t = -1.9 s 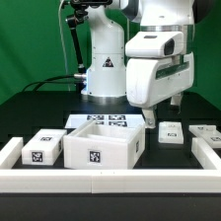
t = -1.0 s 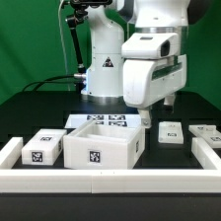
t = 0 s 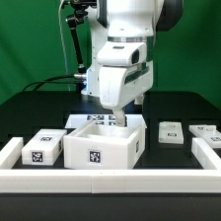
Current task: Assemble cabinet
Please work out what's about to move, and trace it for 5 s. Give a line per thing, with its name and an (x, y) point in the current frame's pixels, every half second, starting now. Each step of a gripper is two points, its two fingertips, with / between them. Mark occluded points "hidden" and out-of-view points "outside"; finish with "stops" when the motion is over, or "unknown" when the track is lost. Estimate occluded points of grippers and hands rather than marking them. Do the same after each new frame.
white cabinet body: (104, 145) (104, 145) (104, 145) (107, 144) (107, 143) (115, 146) (124, 147) (149, 151) (168, 153) (174, 154) (174, 154)
gripper: (122, 125)/(136, 114) (126, 136)/(139, 125) (128, 143)/(136, 131) (131, 139)/(133, 135) (132, 137)/(132, 137) (132, 140)/(132, 139) (137, 140)/(137, 140) (156, 143)/(156, 143) (176, 146)/(176, 145) (179, 147)/(176, 143) (186, 130)/(179, 122)

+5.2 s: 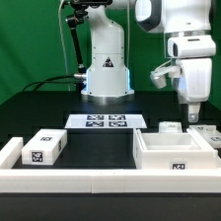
white cabinet door with handle: (209, 136) (209, 136) (209, 136) (209, 136) (209, 136) (205, 132) (183, 118) (176, 120) (173, 122) (175, 123) (177, 124)
gripper: (192, 121)/(184, 113) (213, 121)/(206, 113) (214, 127)/(202, 118) (217, 135)/(205, 126) (212, 135)/(206, 130) (206, 129)/(205, 129) (181, 113)/(180, 112) (174, 115)/(174, 114) (171, 118)/(171, 117) (173, 118)/(173, 117) (174, 120)/(174, 119)

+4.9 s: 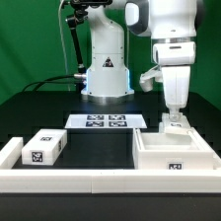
white cabinet door with handle: (176, 123) (179, 126) (180, 134) (181, 137) (183, 140) stops
gripper: (174, 120)/(174, 119) (177, 123)/(177, 122) (178, 130)/(178, 129) (179, 131)/(179, 130) (180, 138)/(180, 137) (181, 134)/(180, 133) (172, 110)/(174, 101) (173, 108)/(176, 100) (174, 114)/(176, 105) (174, 128)/(176, 118) (173, 131)/(174, 120)

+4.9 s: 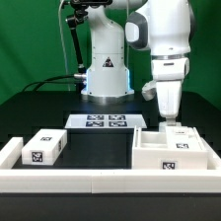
white cabinet body: (170, 152) (170, 152) (170, 152) (170, 152) (170, 152) (170, 152) (171, 153) (172, 153) (174, 154) stops
white cabinet door with handle: (182, 139) (182, 139) (182, 139) (182, 139) (182, 139) (182, 139) (183, 140) (185, 140) (186, 140) stops
white cabinet door with handle: (171, 133) (171, 133) (166, 122) (160, 114) (151, 119) (152, 118) (151, 121) (151, 123) (151, 125) (153, 128) (155, 133)
gripper: (173, 130)/(175, 120) (172, 129)/(172, 125) (172, 127)/(172, 126) (162, 108)/(162, 108) (152, 113)/(153, 112) (153, 113)/(154, 112) (154, 117)/(154, 116) (154, 117)/(154, 116) (150, 120)/(150, 119) (151, 120)/(150, 119) (154, 128)/(153, 126)

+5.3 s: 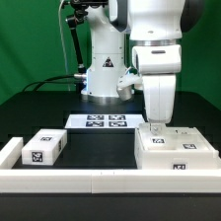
gripper: (155, 133)/(155, 131) (156, 135)/(156, 134) (157, 138)/(156, 136) (153, 132)/(149, 123) (149, 110)/(152, 107) (153, 103)/(164, 102) (149, 100)/(169, 100) (141, 107)/(172, 105) (134, 120)/(172, 116) (140, 141)/(179, 137) (140, 142)/(178, 138)

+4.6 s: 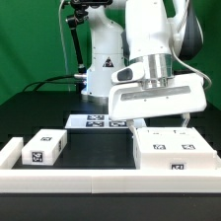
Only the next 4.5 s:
white cabinet body: (174, 154) (174, 154) (174, 154) (172, 152) (170, 151) (170, 147) (173, 141) (177, 136) stops
white cabinet door with handle: (186, 140) (186, 140) (186, 140) (185, 139) (184, 138) (185, 135) (188, 131) (193, 126) (195, 132) (195, 141)
white cabinet door with handle: (156, 140) (156, 140) (156, 140) (155, 139) (153, 138) (153, 135) (156, 131) (160, 126) (161, 132) (160, 141)
gripper: (140, 141)/(179, 137) (140, 144)/(179, 140) (140, 150)/(179, 145) (151, 150)/(170, 147) (160, 148)/(160, 148) (159, 128)/(159, 128) (166, 118)/(166, 118) (168, 111)/(168, 111) (172, 102)/(172, 102) (169, 92)/(169, 92)

